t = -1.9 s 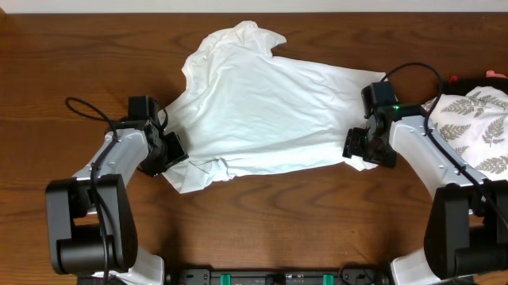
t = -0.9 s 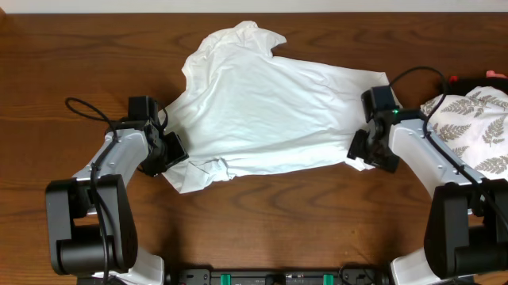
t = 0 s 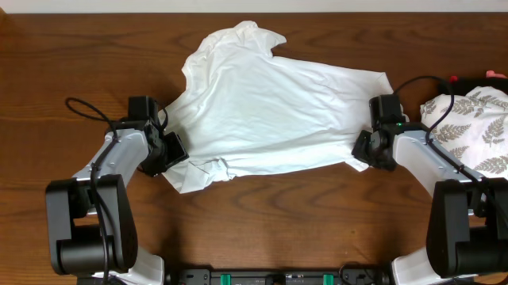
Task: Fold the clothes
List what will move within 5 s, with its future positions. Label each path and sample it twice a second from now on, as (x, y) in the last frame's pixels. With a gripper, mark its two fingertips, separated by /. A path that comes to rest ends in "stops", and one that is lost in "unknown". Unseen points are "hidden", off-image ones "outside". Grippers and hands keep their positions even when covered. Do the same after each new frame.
white t-shirt: (268, 113) (271, 113) (277, 108) (277, 108) (277, 108) (277, 107) (279, 106) (278, 99) (280, 93) (288, 105) (291, 92)
robot's left gripper: (167, 163)/(185, 154) (173, 161)/(174, 161) (189, 168)/(199, 162) (193, 176)/(206, 166) (175, 180)/(190, 168) (192, 167)/(201, 159) (199, 166)/(199, 166) (179, 102)/(179, 101) (162, 68)/(162, 68) (139, 51)/(140, 51) (161, 2)/(162, 2)
robot's right gripper: (365, 155)/(369, 157) (379, 152)/(379, 152) (398, 136)/(398, 136) (398, 137)/(398, 137) (398, 139)/(398, 139) (398, 140)/(398, 140) (398, 140)/(398, 140) (415, 110)/(415, 110) (440, 86)/(440, 86) (482, 73)/(482, 73) (434, 47)/(434, 47)

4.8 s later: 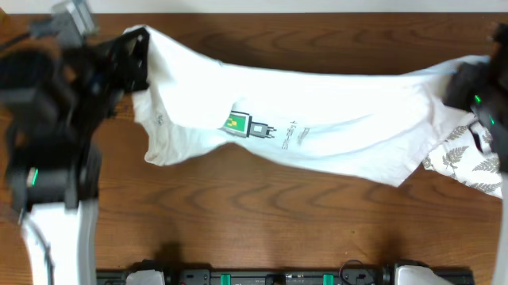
white t-shirt: (294, 112) (287, 60) (286, 77) (284, 93) (283, 106) (283, 108) (286, 117) (284, 124) stops
robot's left gripper: (149, 31)/(150, 31) outside (175, 13)/(175, 13) (173, 91)/(174, 91) (176, 134)/(177, 134) (177, 138)/(178, 137) (177, 145)/(178, 145) (176, 174)/(190, 167) (175, 102)/(186, 98) (215, 57)/(216, 57) (216, 73)/(218, 73)
robot's right gripper: (461, 70)/(461, 70) (431, 7)/(431, 7) (437, 42)/(437, 42) (412, 114)/(412, 114) (411, 125)/(411, 125) (406, 125)/(406, 125) (399, 166)/(399, 166) (380, 181)/(397, 184) (379, 124)/(379, 124) (365, 113)/(365, 113) (365, 112)/(365, 112)

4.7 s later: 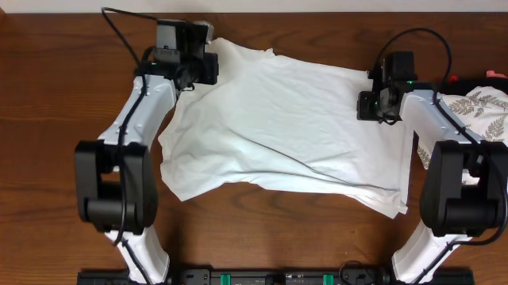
white t-shirt: (283, 125) (282, 121) (285, 115) (289, 113) (289, 113) (287, 114) (279, 115) (268, 115) stops
robot's left gripper: (216, 63)/(216, 63) (215, 80)/(218, 81) (213, 87)/(218, 87) (212, 83)/(219, 83) (213, 94)/(218, 94) (204, 112)/(208, 112) (185, 117)/(187, 117) (179, 116)/(191, 112) (162, 135)/(179, 128) (167, 180)/(184, 173) (174, 188)/(190, 181)
robot's right gripper: (366, 110)/(366, 110) (365, 105)/(365, 105) (366, 85)/(366, 85) (354, 86)/(387, 88) (361, 79)/(402, 79) (357, 98)/(401, 97) (356, 100)/(399, 100) (365, 100)/(408, 102) (388, 127)/(429, 139) (373, 159)/(408, 173) (366, 162)/(394, 174)

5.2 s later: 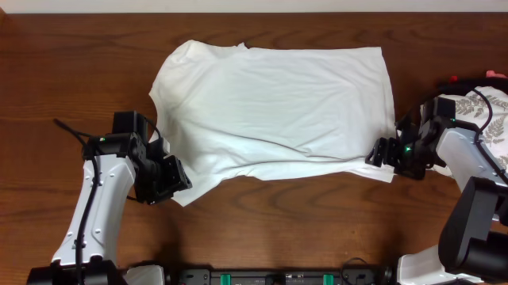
robot's left gripper: (175, 191)/(191, 184) (175, 191)/(191, 184) (175, 191)/(191, 184) (175, 191)/(191, 183) (175, 190)/(191, 183) (175, 190)/(191, 183) (175, 190)/(191, 183) (175, 190)/(191, 183) (175, 190)/(191, 183) (172, 195)/(189, 187) (159, 187)/(176, 180)
robot's right gripper: (367, 160)/(393, 170) (370, 154)/(394, 163) (380, 153)/(406, 159) (384, 151)/(407, 156) (383, 156)/(403, 155) (383, 159)/(401, 157) (386, 160)/(404, 158) (384, 158)/(401, 156) (389, 157)/(390, 156) stops

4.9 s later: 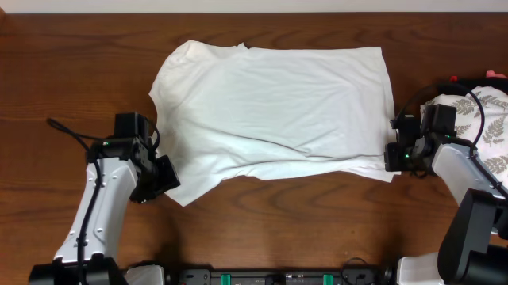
robot's left gripper: (159, 189)/(176, 181) (160, 187)/(177, 180) (173, 182)/(174, 182) (168, 166)/(169, 166) (149, 155)/(150, 154) (146, 144)/(147, 144) (146, 137)/(150, 135) (138, 109)/(142, 107) (154, 119)/(160, 116) (162, 133)/(171, 127) (165, 135)/(173, 130)
robot's right gripper: (388, 157)/(388, 157) (388, 158)/(388, 158) (388, 158)/(388, 158) (390, 154)/(390, 154) (395, 147)/(395, 147) (396, 141)/(396, 141) (398, 134)/(398, 134) (399, 124)/(399, 124) (390, 125)/(390, 125) (389, 129)/(389, 129) (389, 130)/(389, 130)

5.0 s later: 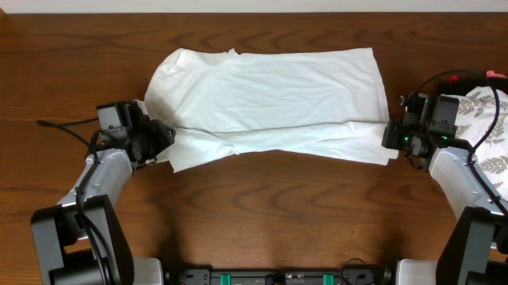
robot's left gripper: (165, 135)/(173, 130) (160, 138)/(169, 132) (172, 139)/(181, 133) (176, 131)/(177, 131) (163, 110)/(163, 110) (160, 93)/(161, 92) (174, 106)/(174, 106) (175, 111)/(175, 111) (176, 117)/(176, 117) (171, 121)/(172, 121) (175, 119)/(183, 115)
robot's right gripper: (389, 130)/(389, 130) (389, 130)/(389, 130) (389, 131)/(389, 131) (388, 132)/(388, 132) (390, 127)/(390, 127) (390, 125)/(390, 125) (387, 124)/(397, 126) (370, 115)/(376, 115) (348, 127)/(355, 127) stops

